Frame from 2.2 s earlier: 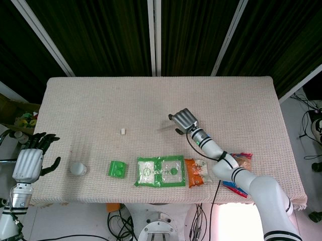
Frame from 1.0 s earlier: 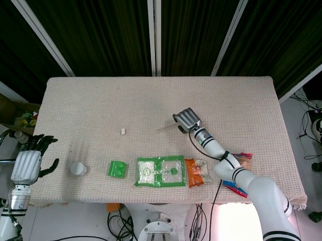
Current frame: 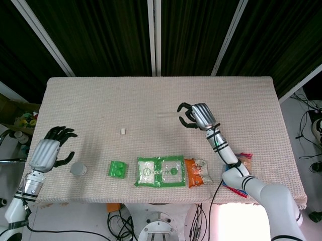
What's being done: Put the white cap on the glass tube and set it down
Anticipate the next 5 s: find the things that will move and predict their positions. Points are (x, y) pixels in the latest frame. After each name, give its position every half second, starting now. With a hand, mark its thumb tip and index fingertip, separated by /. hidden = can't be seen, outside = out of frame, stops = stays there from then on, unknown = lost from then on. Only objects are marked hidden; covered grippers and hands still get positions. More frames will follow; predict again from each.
glass test tube: (180, 114) (194, 110) (196, 111) (196, 112) (197, 112) (197, 112) (198, 111) (198, 111) (199, 112) (199, 112) (192, 115)
left robot hand: (73, 152)/(77, 136) (108, 134)/(111, 125) (118, 129)/(121, 126) (123, 131)/(125, 128) (123, 132)/(125, 129) (120, 136)/(121, 133) (122, 136)/(124, 129) (122, 138)/(125, 130) (122, 139)/(124, 133) (122, 138)/(125, 133) (119, 130)/(122, 125)
right robot hand: (180, 117)/(178, 111) (193, 113)/(192, 107) (196, 115)/(195, 109) (196, 115)/(195, 109) (197, 115)/(196, 109) (197, 115)/(195, 110) (198, 114)/(196, 108) (199, 114)/(197, 109) (199, 115)/(198, 109) (200, 116)/(198, 110) (191, 118)/(190, 113)

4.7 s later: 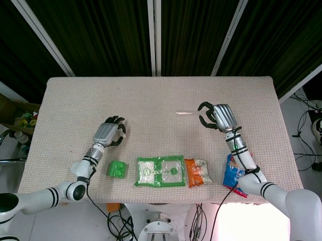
glass test tube: (199, 112) (187, 116) (170, 120) (162, 121) (160, 121) (158, 120) (158, 120) (159, 121) (161, 121) (168, 119) (170, 123)
small white cap: (123, 135) (117, 123) (124, 116) (130, 113) (133, 113) (135, 114) (136, 114) (137, 115) (139, 116) (145, 118) (148, 122)
left robot hand: (122, 137)/(125, 133) (117, 126)/(120, 121) (123, 120)/(127, 114) (129, 117)/(133, 111) (132, 116)/(136, 110) (134, 117)/(138, 111) (136, 118)/(140, 112) (136, 118)/(140, 109) (131, 118)/(136, 97) (115, 118)/(119, 98) (109, 122)/(112, 102)
right robot hand: (200, 116)/(198, 110) (186, 119)/(184, 114) (169, 122)/(167, 117) (161, 123)/(159, 118) (159, 123)/(156, 118) (157, 123)/(155, 117) (157, 123)/(154, 117) (157, 123)/(155, 117) (160, 122)/(158, 117) (168, 121)/(166, 116) (170, 124)/(169, 120)

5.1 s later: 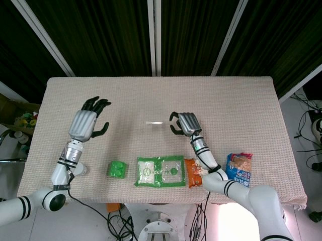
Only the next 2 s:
left robot hand: (108, 123)/(111, 103) (106, 124)/(109, 104) (103, 123)/(106, 103) (69, 127)/(72, 107) (47, 144)/(48, 124)
right robot hand: (171, 125)/(170, 120) (172, 127)/(171, 122) (174, 131)/(173, 114) (215, 119)/(218, 101) (268, 144)/(281, 113)

